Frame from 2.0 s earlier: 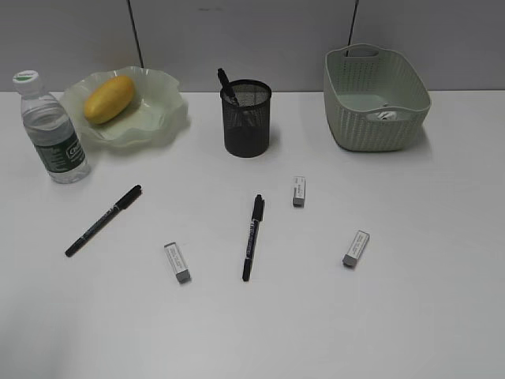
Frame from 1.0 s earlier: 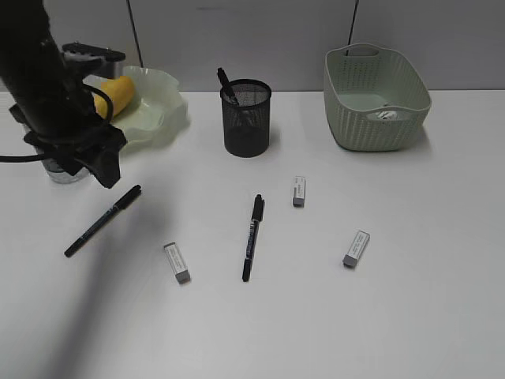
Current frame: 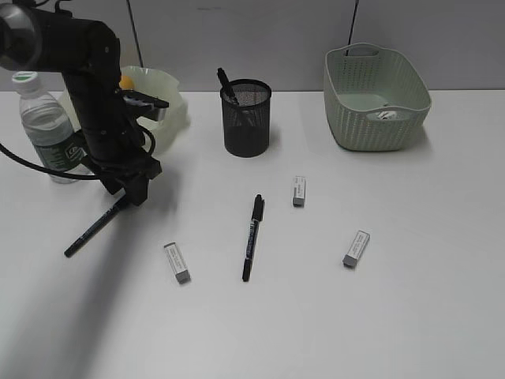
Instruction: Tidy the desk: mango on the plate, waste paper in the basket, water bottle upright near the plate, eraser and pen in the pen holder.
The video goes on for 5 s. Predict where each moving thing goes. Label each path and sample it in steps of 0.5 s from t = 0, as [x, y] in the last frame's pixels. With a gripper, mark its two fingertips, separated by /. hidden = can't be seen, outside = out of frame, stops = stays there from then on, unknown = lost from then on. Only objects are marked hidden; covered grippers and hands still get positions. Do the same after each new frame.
black marker pen: [103, 221] [103, 221] [102, 191] [164, 95] [213, 62] [236, 83] [248, 99] [244, 107] stops
robot's left gripper: [117, 190]/[138, 200] [121, 197]/[131, 202] [120, 192]/[127, 195] [175, 48]/[183, 48] outside [236, 44]/[244, 43] [228, 38]/[256, 36] [212, 56]/[242, 61] [129, 65]/[161, 74] outside/[4, 145] outside

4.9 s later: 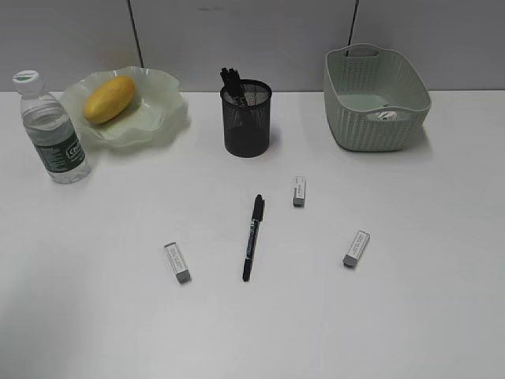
black marker pen: [253, 238] [253, 238] [253, 238] [253, 238] [253, 238] [253, 238] [253, 238] [253, 238] [253, 238] [259, 238] [256, 185]
robot's right gripper: outside outside outside outside [383, 148]/[432, 143] [272, 159]/[315, 158] [243, 205]/[281, 205] [247, 213]/[278, 213] [248, 205]/[274, 206] [251, 212]/[266, 212] [240, 178]/[249, 178]

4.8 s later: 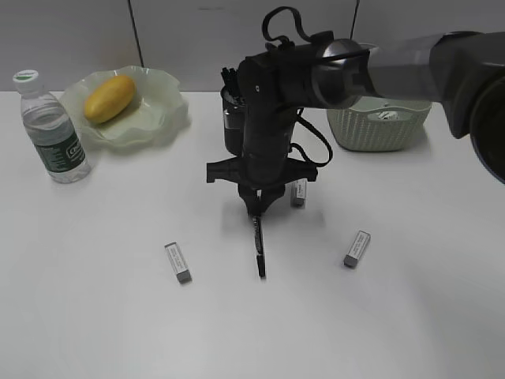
black marker pen: [258, 235] [253, 111] [249, 63] [253, 88] [258, 108] stops
robot's left gripper: outside outside outside outside outside outside outside outside outside outside [40, 193]/[70, 188]
robot's right gripper: [251, 207]/[261, 207] [230, 73]/[241, 72] [238, 2]/[248, 0] [236, 32]/[246, 31] [230, 43]/[260, 37] [234, 42]/[267, 34] [428, 47]/[467, 42] outside outside outside outside

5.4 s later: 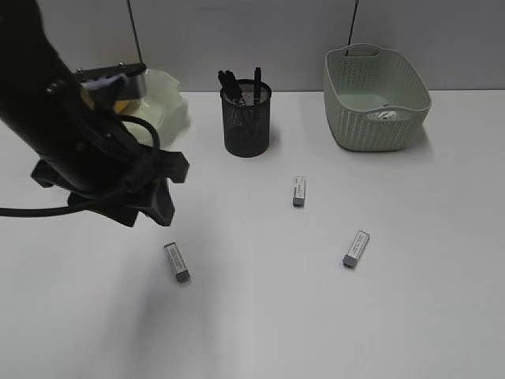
grey and white eraser: [178, 262] [178, 262] [178, 262] [178, 262] [178, 262] [178, 262] [176, 262] [181, 245] [205, 171] [234, 79] [245, 105]
robot's left gripper: [134, 217]/[166, 217] [149, 259]/[186, 258] [162, 257]/[199, 255] [158, 257]/[193, 255] [158, 254]/[192, 251] [160, 252]/[193, 249] [161, 256]/[188, 254] [167, 257]/[180, 256] [204, 166]/[216, 165] [231, 43]/[243, 41] [242, 60]/[256, 60]

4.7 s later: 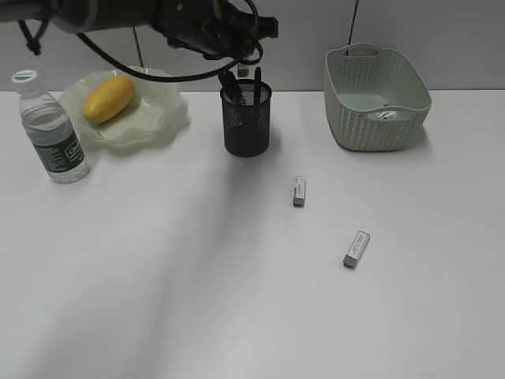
grey and white eraser: [242, 62] [247, 127] [249, 137] stops
robot's left gripper: [240, 50]/[251, 48] [240, 57]/[262, 56] [202, 56]/[228, 58] [171, 98]/[195, 104] [78, 91]/[101, 93] outside outside outside stops
robot's right gripper: outside outside outside outside outside outside outside outside outside [445, 201]/[486, 207] [360, 214]/[396, 220]

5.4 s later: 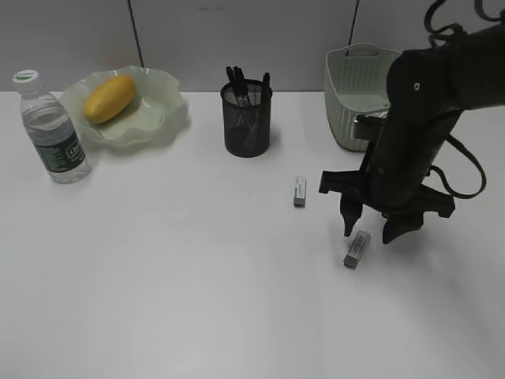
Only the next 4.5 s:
grey and white eraser: [356, 249] [344, 210] [333, 170] [315, 126] [275, 60] [253, 52] [249, 104] [246, 134] stops
robot's right gripper: [349, 229]/[383, 236] [346, 246]/[378, 253] [353, 245]/[366, 247] [308, 103]/[320, 105] [273, 6]/[285, 9] [241, 43]/[252, 43] [232, 65]/[252, 64] [241, 62]/[270, 59] [293, 58]/[325, 49] [391, 44]/[427, 40]

